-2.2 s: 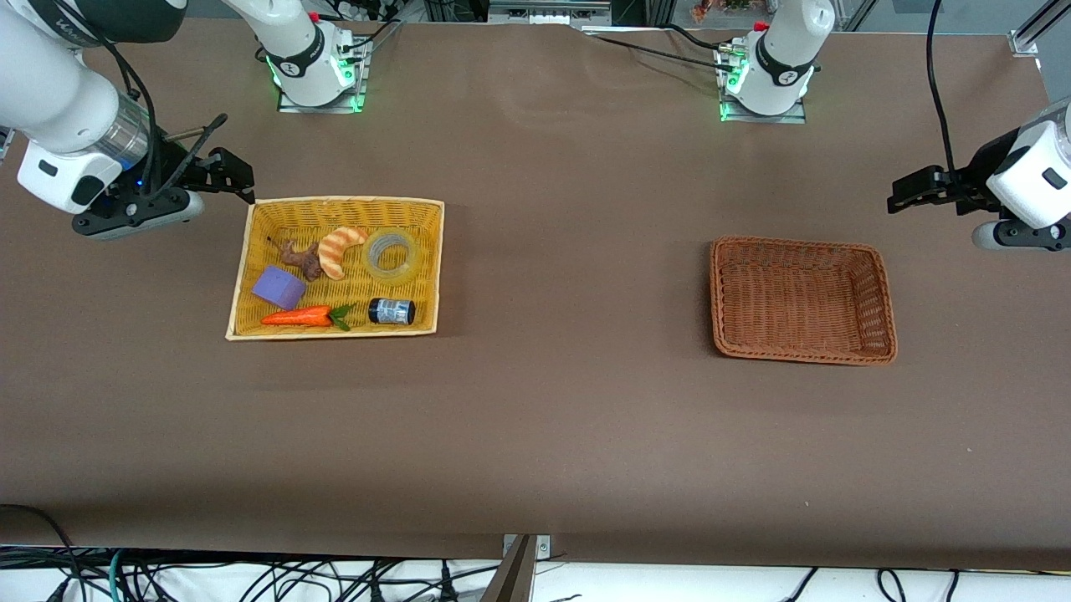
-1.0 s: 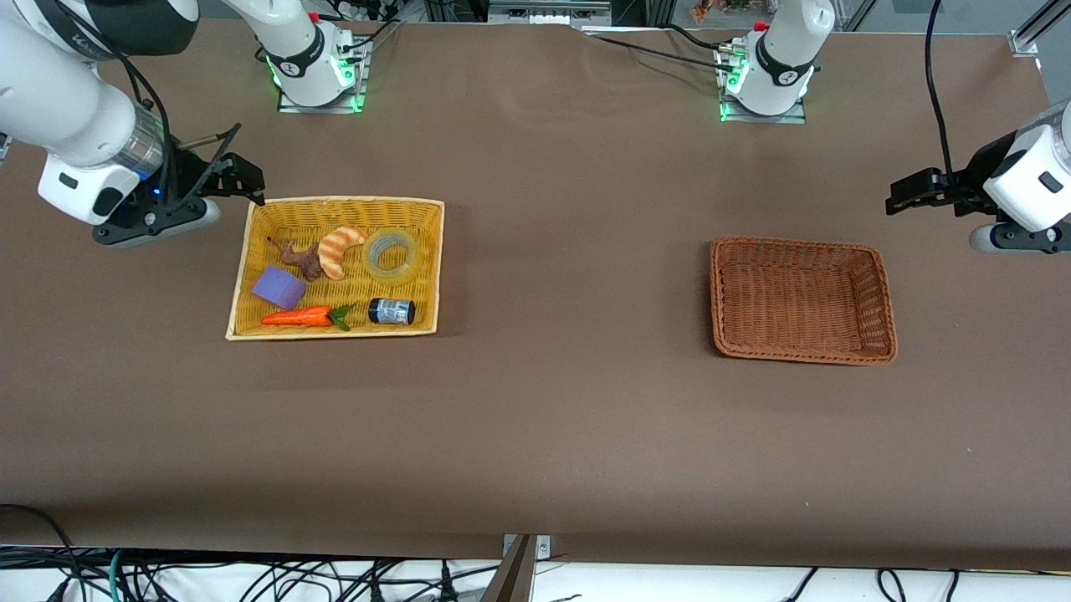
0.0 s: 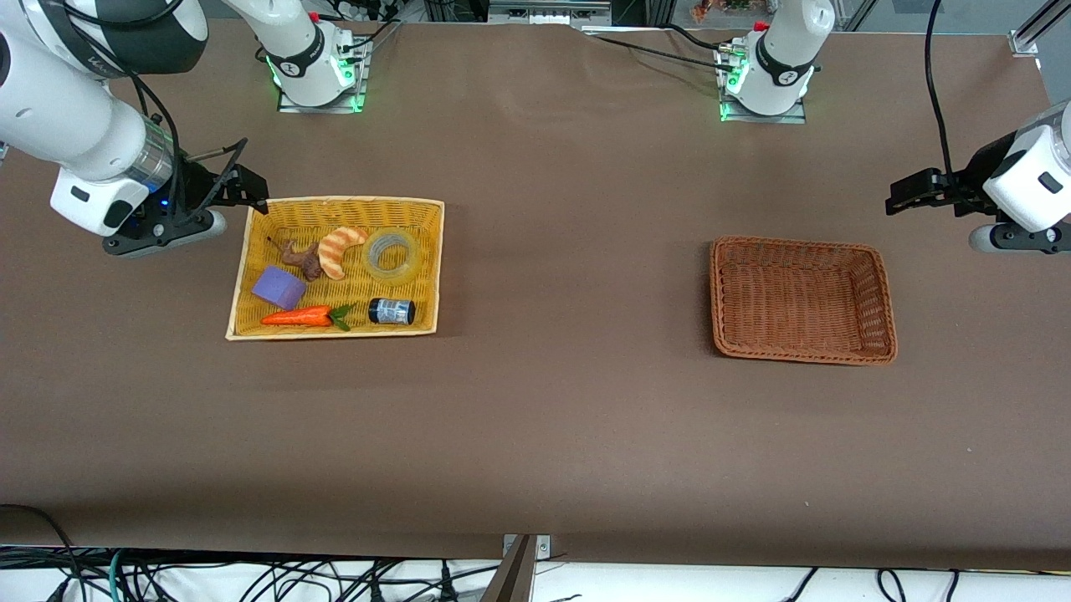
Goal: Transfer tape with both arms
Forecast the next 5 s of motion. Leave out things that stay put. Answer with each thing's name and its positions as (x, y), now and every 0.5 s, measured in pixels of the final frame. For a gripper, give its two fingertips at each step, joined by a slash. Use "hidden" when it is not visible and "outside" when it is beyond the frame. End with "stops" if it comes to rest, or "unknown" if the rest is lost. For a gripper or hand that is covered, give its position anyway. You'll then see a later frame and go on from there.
yellow tape roll: (392, 256) (392, 256) (392, 256) (392, 256) (393, 255) (397, 253) (399, 257) (481, 246) (579, 242) (603, 245) (605, 248)
robot's left gripper: (889, 207)/(953, 208) (889, 207)/(953, 208) (889, 207)/(953, 209) (889, 207)/(953, 209) (889, 207)/(953, 209) (889, 207)/(953, 209) (889, 208)/(953, 209) (890, 208)/(953, 209) (889, 212)/(952, 213) (883, 227)/(946, 228) (818, 276)/(873, 279)
robot's right gripper: (205, 225)/(262, 209) (203, 225)/(261, 210) (225, 241)/(279, 229) (317, 260)/(364, 252) (351, 259)/(393, 252) (365, 256)/(387, 252) (368, 260)/(379, 258) (427, 253)/(438, 251) (561, 233)/(571, 234) (578, 246)/(590, 247) (533, 265)/(575, 270)

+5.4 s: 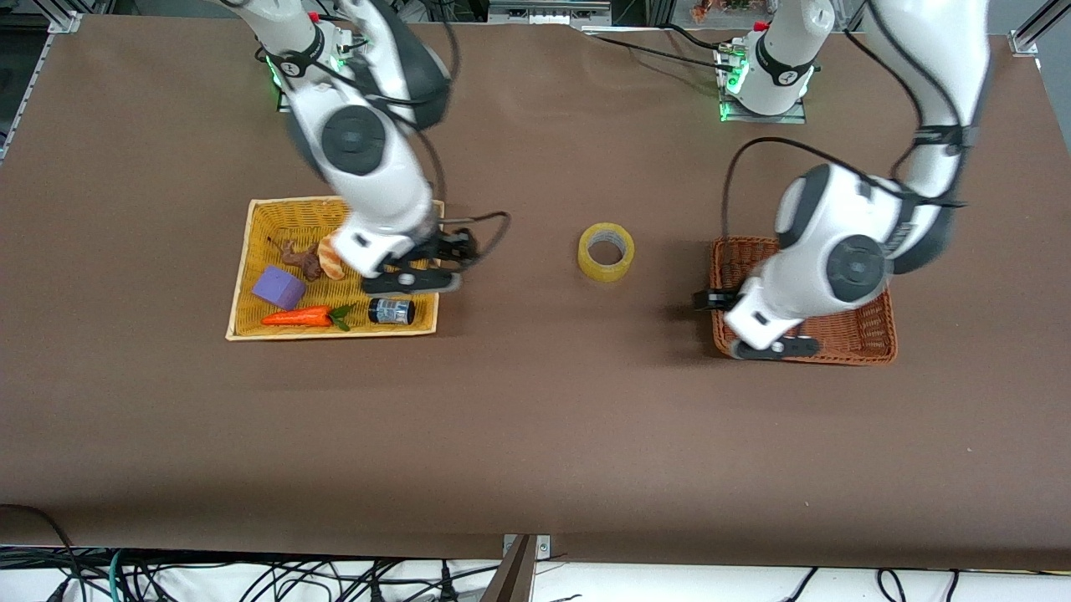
yellow tape roll: (606, 251) (606, 251) (606, 251) (606, 251) (607, 253) (618, 265) (701, 279) (746, 291) (762, 301) (765, 309) (765, 309)
robot's left gripper: (704, 302)/(753, 300) (634, 280)/(679, 274) (617, 262)/(659, 256) (611, 250)/(652, 244) (619, 254)/(648, 250) (633, 263)/(643, 261) (714, 278)/(726, 278) (784, 290)/(796, 292) (780, 306)/(791, 309) (779, 308)/(811, 316) (829, 272)/(887, 282)
robot's right gripper: (409, 268)/(463, 264) (242, 244)/(297, 229) (198, 234)/(254, 216) (198, 233)/(253, 215) (198, 232)/(254, 214) (198, 232)/(254, 214) (198, 232)/(254, 214) (199, 232)/(255, 214) (200, 232)/(256, 214) (189, 235)/(246, 217) (180, 236)/(240, 218)

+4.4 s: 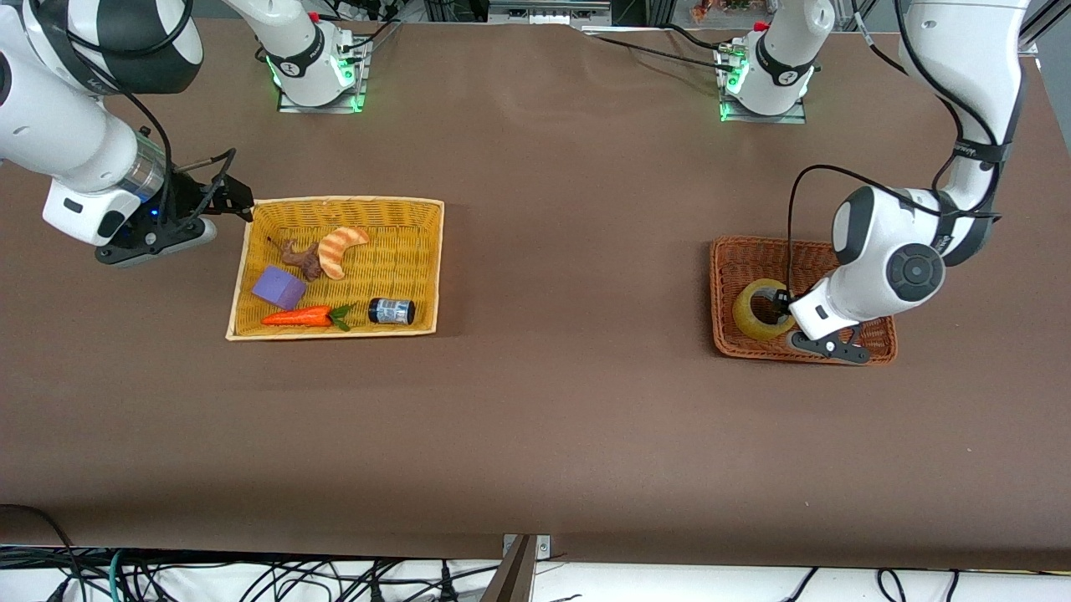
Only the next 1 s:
robot's left gripper: (780, 309)/(808, 316) (819, 283)/(874, 292) (943, 198)/(1011, 199)

